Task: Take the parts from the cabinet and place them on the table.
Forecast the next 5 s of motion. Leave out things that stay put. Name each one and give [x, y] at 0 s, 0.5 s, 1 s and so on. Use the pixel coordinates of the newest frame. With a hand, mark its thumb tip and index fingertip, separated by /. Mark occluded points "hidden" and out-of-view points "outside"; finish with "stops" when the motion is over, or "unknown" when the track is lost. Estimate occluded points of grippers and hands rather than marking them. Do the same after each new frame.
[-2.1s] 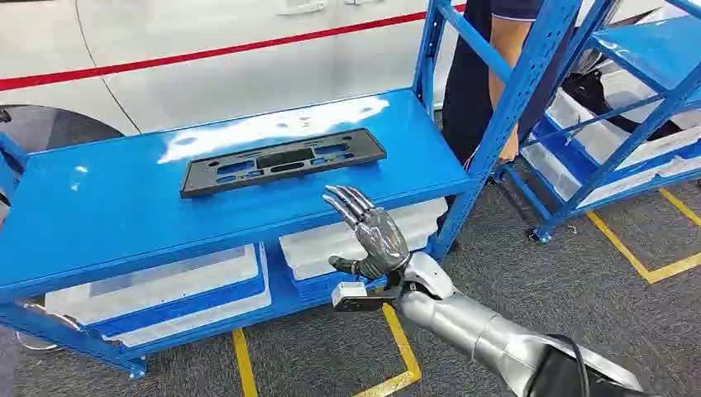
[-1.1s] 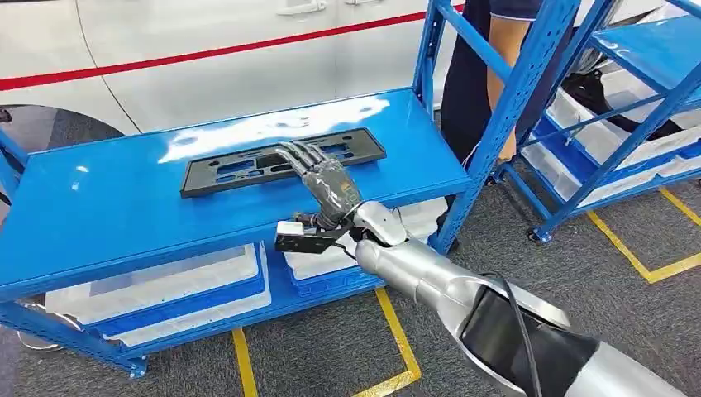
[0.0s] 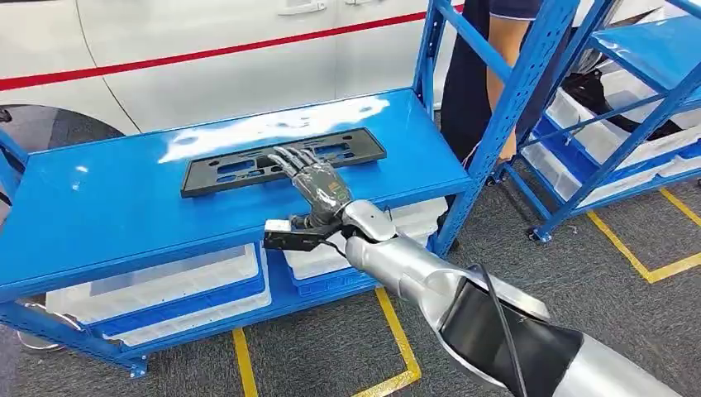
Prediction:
black license plate holder: [284, 161] [286, 160] [294, 164] [303, 172] [323, 179] [330, 187] [333, 189] [329, 189] [332, 193] [338, 200] [337, 200]
five-fingered robot hand: [290, 218]/[268, 156] [291, 223]/[269, 161] [292, 227]/[269, 166] [294, 227]/[271, 166] [295, 228]/[272, 167] [300, 226]/[275, 167] [311, 226]/[288, 170] [328, 225]/[307, 183] [338, 223]/[321, 195] [342, 224]/[326, 200] [341, 224]/[325, 201]
standing person's left hand (as seen in image): [498, 158]/[506, 161] [495, 154]/[503, 159] [509, 163]/[518, 167] [517, 168]/[526, 173] [526, 173]/[533, 181] [534, 180]/[541, 189] [535, 181]/[542, 191] [532, 179]/[539, 191] [527, 176]/[534, 189] [512, 164]/[519, 179] [493, 154]/[504, 168]

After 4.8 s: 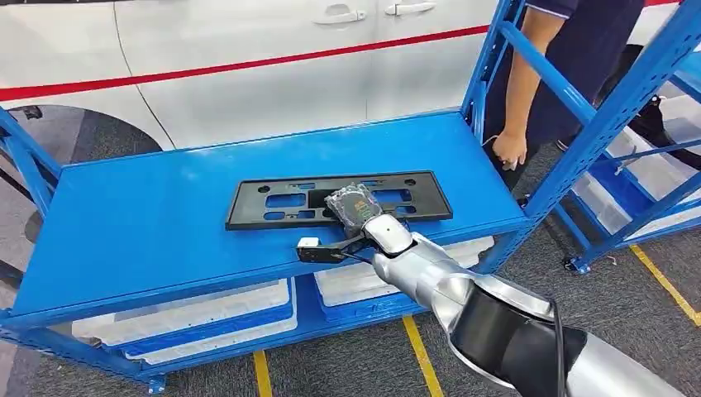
black license plate holder: [338, 200] [334, 200] [279, 174] [277, 172] [277, 177] [295, 179] [298, 183] [302, 179] [307, 175] [305, 169] [300, 162]
five-fingered robot hand: [343, 224]/[326, 201] [338, 225]/[323, 201] [317, 212]/[290, 175] [324, 209]/[302, 172] [332, 212]/[311, 174] [347, 216]/[328, 178] [349, 219]/[330, 182] [353, 216]/[334, 179] [357, 213]/[339, 176] [353, 211]/[335, 172] [347, 208]/[330, 168]
standing person's left hand (as seen in image): [495, 155]/[505, 169] [491, 152]/[503, 167] [497, 150]/[507, 163] [485, 138]/[496, 151] [478, 130]/[490, 144] [453, 107]/[466, 121] [450, 95]/[461, 110] [441, 78]/[450, 91] [431, 62]/[439, 73] [429, 49]/[437, 58] [429, 38]/[436, 44]
standing person's right hand (as seen in image): outside outside outside outside outside [538, 56]/[539, 65] [529, 52]/[530, 59] [518, 41]/[519, 48] [507, 30]/[508, 37] outside outside

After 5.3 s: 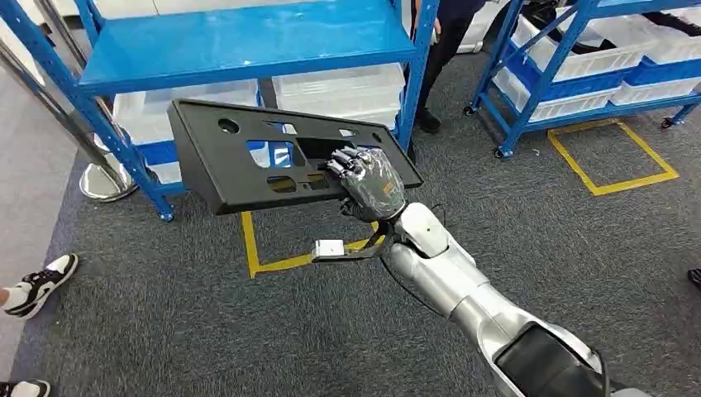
black license plate holder: [298, 158] [300, 161] [306, 167] [310, 170] [308, 168] [312, 152] [314, 124] [315, 97] [315, 82] [314, 78] [310, 70]
five-fingered robot hand: [343, 206]/[326, 166] [346, 208]/[329, 168] [350, 213]/[334, 174] [353, 218]/[336, 179] [350, 218]/[333, 179] [353, 207]/[337, 166] [358, 181]/[342, 138] [363, 156]/[347, 111] [361, 147]/[346, 101] [364, 143]/[348, 97] [362, 136]/[344, 89]
standing person's left hand (as seen in image): [429, 31]/[436, 35] [416, 30]/[422, 38] [415, 22]/[416, 32] [414, 13]/[410, 24] [412, 10]/[408, 22] [381, 13]/[376, 25] [312, 19]/[307, 31] [243, 25]/[239, 36] [196, 19]/[195, 30] [169, 71]/[163, 81] [166, 90]/[163, 101]
standing person's right hand (as seen in image): outside outside outside outside outside outside outside [301, 3]/[306, 10] [277, 14]/[285, 23] [241, 14]/[250, 24] [207, 24]/[218, 34]

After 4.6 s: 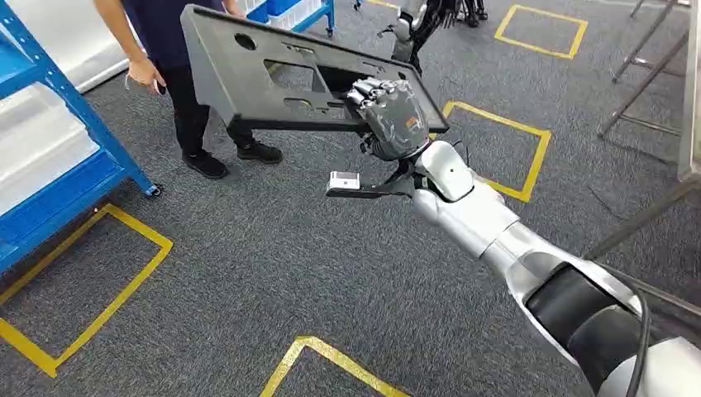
black license plate holder: [314, 77] [309, 68] [304, 60] [301, 49] [300, 47] [312, 52] [326, 69] [335, 68] [349, 66] [369, 64] [375, 67]
five-fingered robot hand: [365, 143]/[348, 97] [361, 134]/[343, 87] [357, 125]/[338, 77] [354, 116]/[335, 66] [352, 114]/[331, 64] [360, 115]/[337, 66] [360, 115]/[331, 73] [357, 109]/[329, 71] [364, 103]/[338, 68] [382, 100]/[356, 67] [385, 102]/[361, 69]
standing person's left hand (as seen in image): [164, 84]/[157, 93] [167, 91]/[165, 103] [170, 98]/[174, 112] [172, 76]/[179, 87] outside [166, 11]/[175, 22] [211, 3]/[215, 11] outside outside outside outside
standing person's right hand (as seen in image): [233, 14]/[242, 24] [201, 26]/[212, 36] [168, 38]/[182, 48] [139, 41]/[152, 52] outside outside outside outside outside outside outside
seated person's left hand (as seen in image): outside outside outside outside outside outside outside outside [592, 51]/[580, 53] [519, 29]/[508, 31] [450, 18]/[441, 21]
seated person's right hand (as seen in image): outside outside outside outside outside outside outside outside [652, 73]/[659, 82] [579, 46]/[586, 54] [506, 29]/[514, 36]

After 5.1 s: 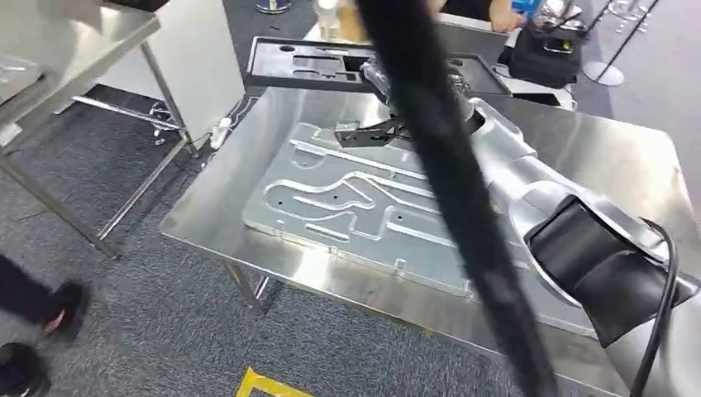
black license plate holder: [376, 68] [370, 79] [342, 112] [331, 133] [325, 175] [329, 186] stops
five-fingered robot hand: [386, 102]/[361, 69] [378, 110]/[357, 80] [349, 138]/[330, 112] [338, 159]/[319, 134] [328, 197]/[308, 175] [330, 203]/[310, 177] [311, 205]/[286, 159] [275, 186]/[233, 120] [272, 177]/[225, 105] [275, 173]/[229, 101] [279, 171]/[233, 99]
seated person's left hand (as seen in image): [437, 16]/[428, 20] [360, 11]/[353, 14] [305, 9]/[298, 13] [288, 8]/[282, 12] [292, 9]/[286, 13] [292, 9]/[286, 13] [294, 9]/[289, 13] [308, 7]/[306, 13] [311, 7]/[310, 13] stops
seated person's right hand (as seen in image): [493, 26]/[501, 33] [417, 12]/[423, 18] [360, 9]/[365, 13] [345, 5]/[349, 10] [347, 7]/[352, 11] [347, 7]/[352, 11] [341, 7]/[345, 12] [326, 7]/[329, 13] stops

